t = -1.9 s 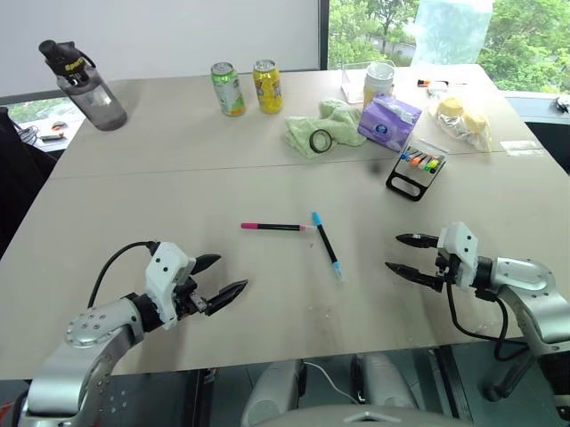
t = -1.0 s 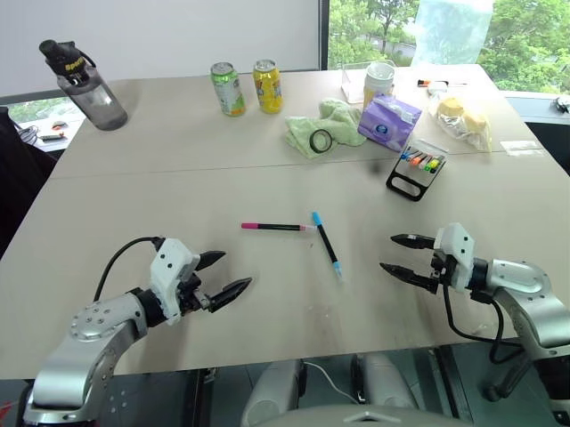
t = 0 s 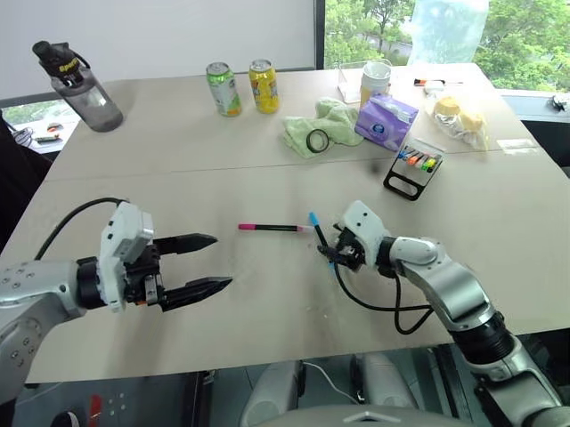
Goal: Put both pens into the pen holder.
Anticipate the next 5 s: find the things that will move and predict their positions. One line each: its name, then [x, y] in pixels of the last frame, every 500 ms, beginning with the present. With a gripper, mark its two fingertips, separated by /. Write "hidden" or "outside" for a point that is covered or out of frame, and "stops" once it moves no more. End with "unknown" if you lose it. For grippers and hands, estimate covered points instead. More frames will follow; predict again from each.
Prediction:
black pen with blue ends: [324, 246] [328, 244] [340, 224] [337, 201] [314, 189] [300, 185] [298, 187] [308, 196] [316, 214] [334, 189] [379, 157]
left gripper: [217, 239]/[233, 279] [223, 241]/[239, 281] [226, 234]/[244, 272] [229, 214]/[250, 250] [244, 179]/[261, 189] [274, 168]/[282, 166] [292, 174]/[295, 174] [309, 182]/[314, 188] [321, 200]/[325, 208] [294, 187]/[309, 210] [276, 174]/[296, 203]
right gripper: [333, 226]/[318, 248] [326, 233]/[319, 242] [336, 220]/[332, 224] [335, 196]/[331, 203] [314, 183]/[310, 191] [300, 178]/[297, 187] [303, 176]/[298, 193] [320, 177]/[307, 212] [320, 214]/[314, 231] [331, 195]/[326, 203] [372, 148]/[369, 160]

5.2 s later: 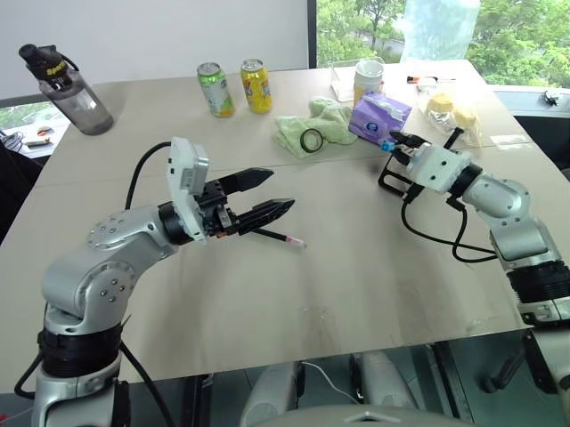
black pen with blue ends: [398, 149] [398, 155] [399, 149] [404, 149] [408, 148] [411, 150] [412, 151] [412, 152] stops
black pen with pink ends: [269, 234] [269, 234] [269, 234] [269, 234] [271, 233] [275, 233] [276, 231] [278, 228] [280, 224] [278, 227] [267, 247]
left gripper: [274, 172]/[295, 200] [262, 166]/[284, 196] [260, 167]/[283, 199] [261, 167]/[283, 200] [261, 177]/[286, 200] [261, 192]/[290, 201] [264, 214]/[294, 215] [268, 216]/[292, 217] [273, 218]/[289, 220] [272, 223]/[283, 225] [256, 240]/[265, 241]
right gripper: [390, 133]/[387, 146] [393, 141]/[390, 153] [398, 133]/[393, 145] [409, 117]/[386, 152] [397, 131]/[373, 170] [372, 167]/[354, 206] [367, 188]/[351, 225] [369, 192]/[354, 229] [372, 196]/[357, 233] stops

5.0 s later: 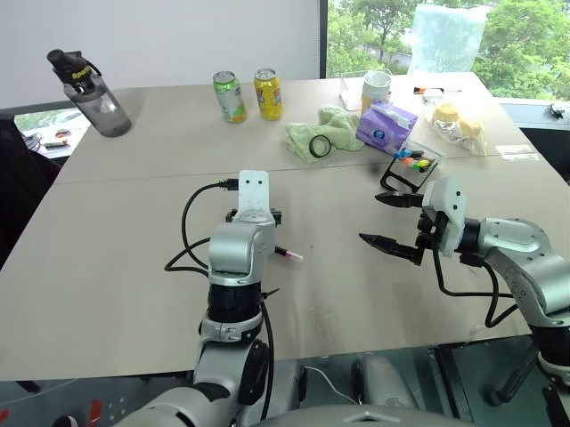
black pen with pink ends: [267, 247] [258, 263] [262, 259] [261, 261] [258, 260] [255, 260] [272, 243] [301, 213] [315, 200] [315, 200] [371, 158]
left gripper: [256, 240]/[265, 241] [244, 234]/[264, 235] [241, 201]/[269, 209] [243, 210]/[250, 241] [246, 228]/[246, 252] [250, 246]/[242, 264] [265, 243]/[264, 248] [293, 220]/[295, 227] [307, 211]/[309, 218] [305, 201]/[311, 228] [303, 173]/[319, 214]
right gripper: [374, 197]/[358, 234] [374, 197]/[358, 234] [369, 198]/[353, 235] [363, 198]/[348, 236] [367, 216]/[356, 257] [371, 234]/[364, 279] [363, 220]/[353, 260] [350, 191]/[333, 223] [313, 180]/[305, 190] [311, 182]/[305, 188] [365, 144]/[358, 155]

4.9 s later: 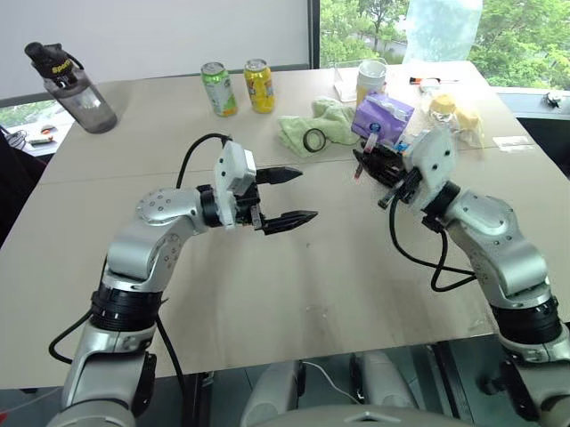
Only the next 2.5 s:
black pen with pink ends: [366, 154] [391, 173] [403, 158] [407, 157] [410, 156] [413, 155]
left gripper: [303, 173]/[318, 213] [305, 177]/[322, 219] [304, 179]/[321, 220] [301, 177]/[319, 218] [299, 176]/[317, 215] [289, 175]/[313, 210]
right gripper: [361, 142]/[353, 150] [381, 152]/[377, 172] [398, 140]/[392, 153] [397, 146]/[383, 165] [397, 152]/[375, 178] [390, 175]/[364, 206]

